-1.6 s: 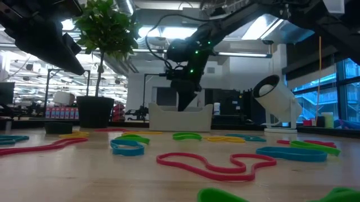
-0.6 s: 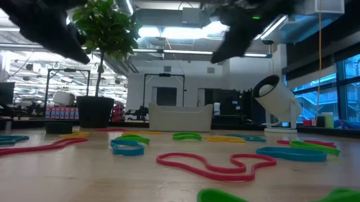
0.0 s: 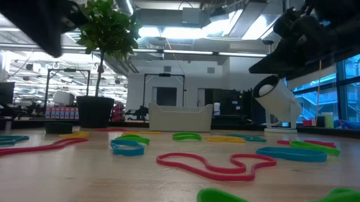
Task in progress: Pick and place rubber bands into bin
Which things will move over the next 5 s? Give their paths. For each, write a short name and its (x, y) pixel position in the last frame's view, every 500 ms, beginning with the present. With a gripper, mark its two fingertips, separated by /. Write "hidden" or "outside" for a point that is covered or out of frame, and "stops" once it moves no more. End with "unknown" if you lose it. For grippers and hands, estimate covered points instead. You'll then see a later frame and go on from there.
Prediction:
thin teal rubber band: hidden hidden hidden hidden hidden hidden hidden hidden hidden (146, 63) (182, 77)
robot's left gripper: (54, 55)/(54, 55) outside outside outside outside outside outside outside (3, 15)/(2, 15) (156, 24)/(156, 24) (183, 59)/(183, 59)
robot's right gripper: (250, 70)/(250, 70) (256, 68)/(255, 68) (256, 63)/(256, 64) (256, 63)/(256, 64) (256, 65)/(256, 65) stops

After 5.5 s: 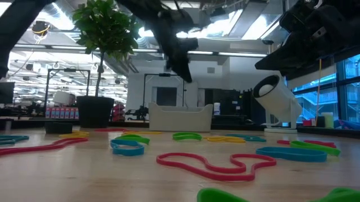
robot's left gripper: (191, 83)/(191, 83) (186, 103)/(188, 103) (175, 78)/(177, 78) (138, 65)/(138, 65) (102, 82)/(102, 82) (99, 82)/(99, 82) (108, 76)/(108, 76) (108, 76)/(108, 76) (110, 76)/(110, 76) (110, 75)/(110, 75) (105, 75)/(105, 75)
robot's right gripper: (257, 66)/(256, 66) (256, 67)/(256, 67) (257, 68)/(257, 68) (262, 74)/(262, 74) (325, 81)/(325, 81) outside outside outside outside (300, 85)/(300, 85) (203, 74)/(203, 74)

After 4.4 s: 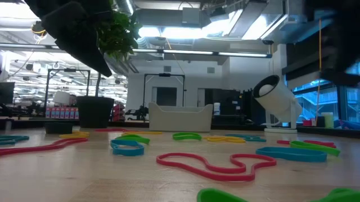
robot's left gripper: (110, 75)/(110, 75) (106, 76)/(106, 76) (105, 74)/(105, 74) (104, 75)/(103, 75) (97, 81)/(95, 81) (62, 97)/(58, 97) (24, 111)/(21, 113) (10, 124)/(7, 128) outside outside (31, 110)/(31, 110)
robot's right gripper: (333, 83)/(332, 83) (211, 74)/(211, 74) (181, 96)/(181, 96) (180, 107)/(183, 107) (195, 81)/(195, 81) (238, 77)/(238, 77) (250, 76)/(249, 76) (253, 73)/(253, 73) (252, 63)/(252, 63) (249, 56)/(249, 57) (248, 55)/(248, 55)

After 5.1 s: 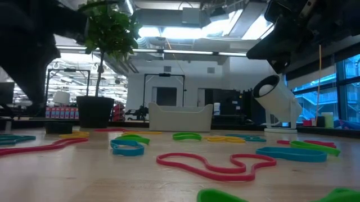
thin teal rubber band: (15, 139) (18, 136) (22, 133) (56, 112) (148, 68) (170, 72) (175, 87) (180, 102) hidden hidden hidden
robot's left gripper: (38, 103)/(38, 103) (15, 131)/(11, 134) (12, 143)/(12, 143) (74, 85)/(74, 85) (162, 51)/(162, 51) (178, 86)/(178, 86) (178, 111)/(180, 112) (174, 99)/(179, 99) (167, 98)/(171, 100) (154, 95)/(159, 94) (119, 71)/(119, 71)
robot's right gripper: (249, 55)/(248, 56) (249, 56)/(249, 56) (249, 56)/(249, 56) (249, 55)/(249, 56) (249, 55)/(249, 56) (249, 57)/(249, 57) (252, 62)/(252, 62) (252, 62)/(252, 62) (253, 63)/(252, 64) (260, 74)/(259, 75) (284, 96)/(284, 96)

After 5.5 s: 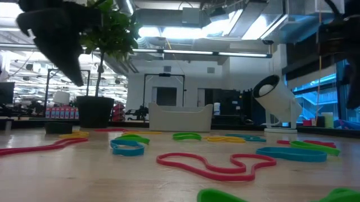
robot's left gripper: (81, 86)/(81, 86) (64, 102)/(64, 102) (77, 95)/(77, 95) (90, 88)/(90, 88) (94, 87)/(94, 87) (94, 87)/(94, 87) (95, 86)/(95, 86) (96, 86)/(96, 86) (96, 85)/(96, 85) (97, 85)/(96, 85) (80, 100)/(77, 100)
robot's right gripper: (355, 109)/(355, 109) outside outside outside (300, 77)/(300, 77) (204, 38)/(204, 38) (173, 88)/(173, 88) (171, 111)/(174, 110) (177, 99)/(182, 99) (213, 82)/(214, 83) (269, 94)/(269, 94)

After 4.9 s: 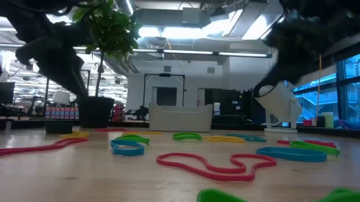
wide dark green rubber band: (58, 128) (58, 128) (48, 125) (93, 80) (147, 93) (179, 101) hidden hidden hidden hidden hidden
robot's left gripper: (86, 96)/(83, 97) (59, 115)/(59, 117) (47, 135)/(46, 137) (96, 92)/(96, 92) (178, 80)/(178, 80) (174, 118)/(176, 118) (167, 93)/(171, 93) (118, 92)/(118, 92) (79, 100)/(79, 100) (83, 98)/(83, 98) (88, 97)/(88, 96)
robot's right gripper: (262, 86)/(262, 86) (267, 90)/(267, 91) (266, 88)/(266, 89) (264, 84)/(263, 85) (260, 80)/(259, 80) (259, 79)/(259, 80) (259, 79)/(259, 80) (264, 84)/(264, 85) (337, 97)/(337, 97) outside outside

